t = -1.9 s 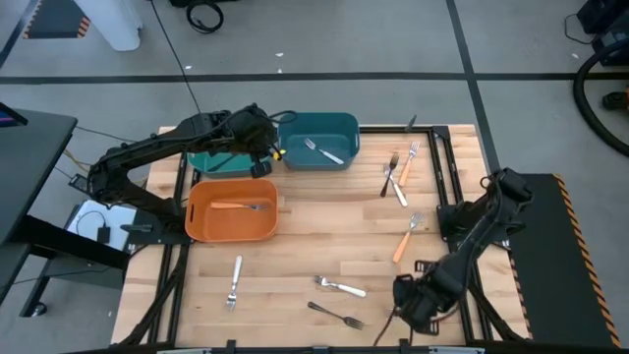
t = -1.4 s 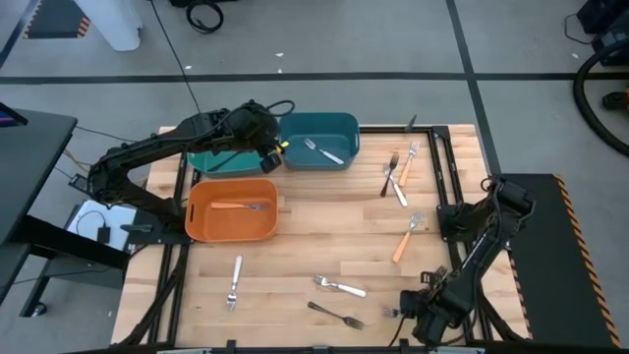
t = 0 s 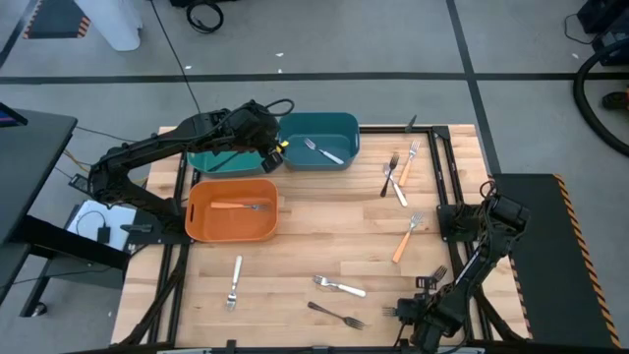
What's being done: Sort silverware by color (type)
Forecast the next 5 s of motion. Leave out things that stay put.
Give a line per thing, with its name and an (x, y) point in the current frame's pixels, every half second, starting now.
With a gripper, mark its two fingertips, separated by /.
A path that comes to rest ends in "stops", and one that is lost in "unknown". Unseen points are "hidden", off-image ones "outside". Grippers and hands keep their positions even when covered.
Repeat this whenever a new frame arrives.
orange-handled fork: (411, 314) (414, 316) (395, 262) (354, 188) (326, 139) (323, 131) (321, 130) (319, 129) (296, 130) (237, 162) (229, 182)
robot's left gripper: (276, 136)/(279, 141) (273, 139)/(276, 143) (277, 145)/(280, 150) (295, 142)/(297, 147) (308, 132)/(311, 135) (322, 121)/(325, 125) (330, 118)/(331, 119) (329, 116)/(329, 116) (310, 121)/(310, 121) (247, 162)/(247, 162) (238, 182)/(238, 182)
robot's right gripper: (422, 318)/(422, 310) (433, 325)/(433, 322) (405, 272)/(406, 269) (346, 190)/(349, 187) (324, 135)/(326, 133) (323, 131)/(325, 129) (323, 133)/(326, 131) (322, 132)/(327, 127) (332, 122)/(338, 115) (342, 111)/(349, 103) (342, 110)/(350, 103)

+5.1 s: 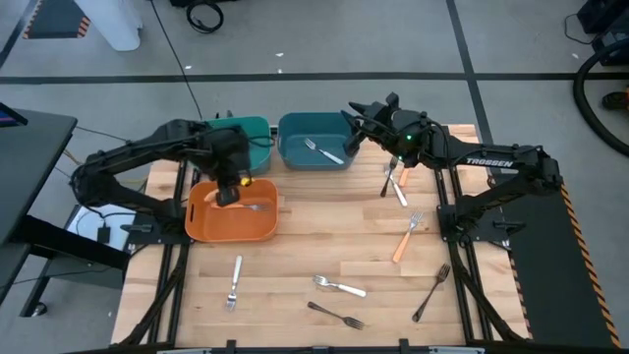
orange-handled fork: (231, 185) (231, 200) (231, 216) (232, 226) stops
robot's left gripper: (240, 183)/(240, 184) (249, 199)/(249, 200) (231, 214)/(231, 215) (235, 210)/(236, 214) (248, 189)/(249, 194) (241, 150)/(242, 155) (223, 140)/(225, 145) stops
robot's right gripper: (342, 111)/(350, 103) (341, 124)/(348, 116) (341, 124)/(348, 116) (345, 123)/(352, 115) (364, 125)/(372, 118) (390, 158)/(397, 153) (393, 181)/(400, 176) (389, 181)/(397, 180) (388, 159)/(396, 160) (388, 176)/(396, 176) (401, 168)/(409, 168)

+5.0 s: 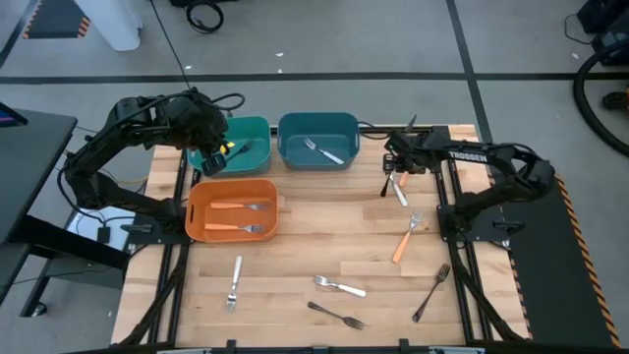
orange-handled fork: (408, 164) (408, 164) (408, 164) (408, 164) (407, 164) (408, 166) (393, 141) (369, 122) (352, 110) (342, 117) (344, 117)
robot's left gripper: (225, 137)/(227, 142) (225, 137)/(227, 142) (225, 137)/(227, 142) (225, 137)/(227, 142) (224, 137)/(227, 142) (224, 137)/(227, 142) (225, 136)/(228, 142) (245, 127)/(248, 131) (303, 113)/(306, 117) (331, 118)/(334, 121) (337, 120)/(340, 123)
robot's right gripper: (402, 168)/(409, 169) (399, 177)/(406, 177) (400, 176)/(406, 176) (401, 178)/(406, 178) (400, 180)/(405, 180) (403, 180)/(407, 180) (394, 166)/(399, 166) (366, 140)/(369, 140) (347, 125)/(350, 123) (340, 136)/(343, 133) (342, 135)/(345, 132)

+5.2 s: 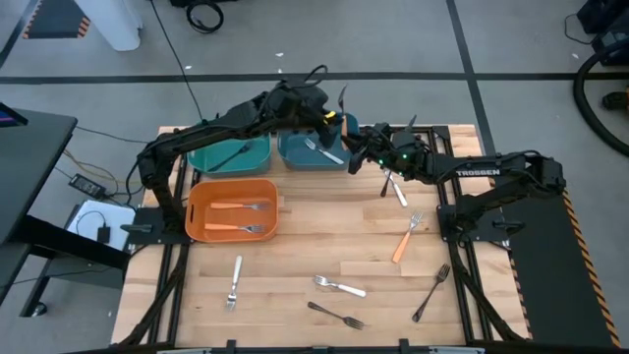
orange-handled fork: (344, 117) (344, 120) (343, 123) (321, 128) (286, 134) (256, 161) (230, 203) (231, 227) (241, 231) stops
robot's left gripper: (339, 116)/(342, 119) (341, 107)/(344, 110) (342, 108)/(345, 110) (346, 112)/(346, 112) (318, 120)/(318, 121) (248, 173)/(248, 174) (240, 214)/(240, 215) (238, 216)/(239, 218) (243, 212)/(245, 217) (265, 187)/(267, 192) (262, 207)/(263, 213)
robot's right gripper: (342, 136)/(345, 133) (340, 140)/(343, 137) (339, 143)/(342, 140) (338, 143)/(339, 141) (341, 139)/(342, 137) (345, 133)/(346, 132) (345, 131)/(346, 130) (345, 132)/(346, 131) (346, 132)/(347, 131) (350, 150)/(353, 146) (345, 197)/(347, 192)

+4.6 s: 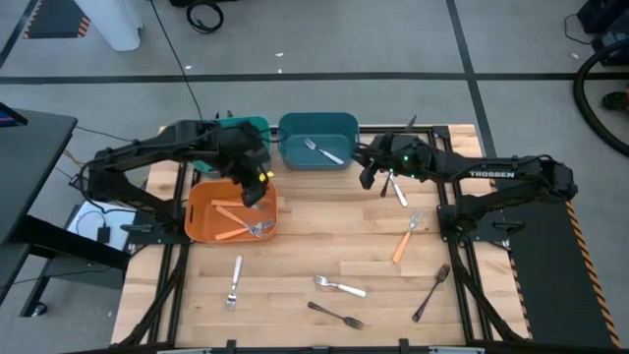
white-handled fork: (340, 286) (340, 286) (340, 286) (340, 286) (340, 286) (340, 286) (340, 286) (341, 283) (336, 232) (340, 167) (341, 128)
robot's left gripper: (266, 185)/(268, 190) (262, 213)/(261, 220) (259, 224)/(258, 231) (257, 231)/(255, 238) (258, 228)/(256, 235) (257, 228)/(257, 235) (256, 228)/(256, 235) (257, 225)/(257, 231) (259, 216)/(260, 222) (268, 174)/(271, 180) (269, 131)/(273, 136)
robot's right gripper: (350, 156)/(353, 152) (346, 209)/(347, 203) (359, 248)/(360, 243) (340, 274)/(341, 268) (340, 284)/(341, 278) (342, 290)/(343, 284) (344, 284)/(345, 280) (343, 281)/(343, 278) (336, 235)/(337, 232) (327, 154)/(328, 152) (333, 127)/(334, 125)

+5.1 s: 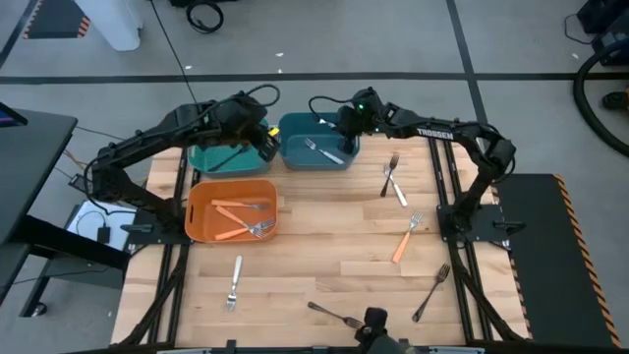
white-handled fork: (341, 129) (340, 132) (336, 135) (330, 138) (323, 141) stops
robot's right gripper: (332, 128)/(333, 126) (331, 139)/(332, 135) (330, 136)/(332, 132) (332, 135)/(334, 130) (359, 127)/(363, 120) (391, 177)/(397, 174) (404, 218)/(412, 216) (421, 251)/(429, 250) (426, 281)/(434, 279) (430, 294)/(430, 287) (436, 296)/(432, 291)

